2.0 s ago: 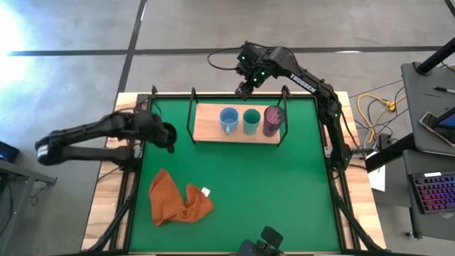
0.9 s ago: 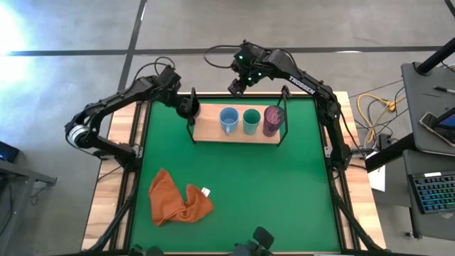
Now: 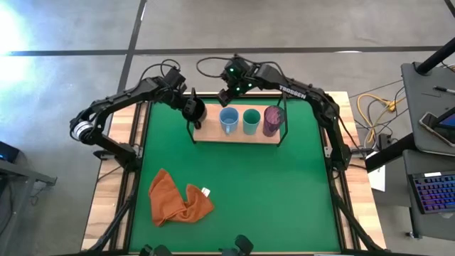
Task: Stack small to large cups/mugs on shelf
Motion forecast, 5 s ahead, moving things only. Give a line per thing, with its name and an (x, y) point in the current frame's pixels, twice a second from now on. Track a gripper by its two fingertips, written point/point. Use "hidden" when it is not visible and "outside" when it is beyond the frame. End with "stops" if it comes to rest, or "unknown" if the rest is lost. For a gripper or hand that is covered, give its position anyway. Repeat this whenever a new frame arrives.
robot's right gripper: (219, 99)/(224, 95) (207, 103)/(212, 99) (205, 106)/(210, 102) (205, 109)/(209, 105) (206, 110)/(210, 106) (207, 110)/(211, 105) (209, 109)/(213, 105) (209, 109)/(213, 105) (209, 109)/(213, 105) (209, 109)/(213, 104) (211, 102)/(215, 98)

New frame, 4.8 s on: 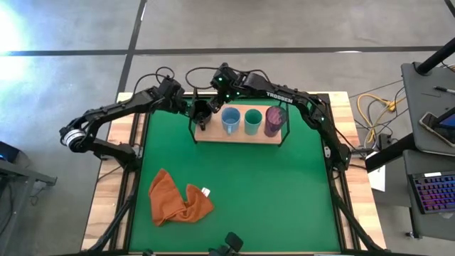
robot's left gripper: (190, 106)/(190, 106) (195, 107)/(195, 107) (195, 107)/(196, 107) (196, 107)/(196, 107) (196, 107)/(196, 107) (196, 107)/(196, 107) (197, 107)/(197, 107) (189, 99)/(189, 99) (170, 94)/(170, 95) (164, 116)/(163, 116) (170, 132)/(170, 132)
robot's right gripper: (210, 103)/(215, 98) (212, 101)/(216, 96) (213, 100)/(218, 96) (215, 101)/(218, 99) (214, 104)/(214, 104) (216, 110)/(216, 110) (216, 108)/(216, 107) (217, 90)/(217, 90) (239, 87)/(239, 87) (284, 117)/(284, 117) (285, 129)/(285, 129)

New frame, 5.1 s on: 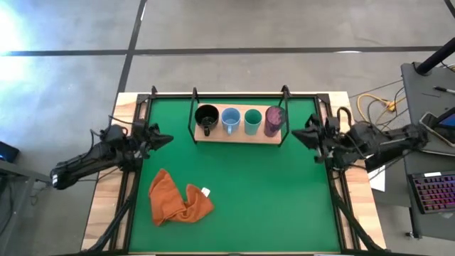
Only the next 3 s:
robot's left gripper: (173, 136)/(173, 136) (175, 142)/(175, 142) (179, 142)/(179, 142) (181, 146)/(181, 146) stops
robot's right gripper: (289, 130)/(289, 130) (297, 136)/(297, 136) (290, 137)/(290, 137) (287, 160)/(287, 160) stops

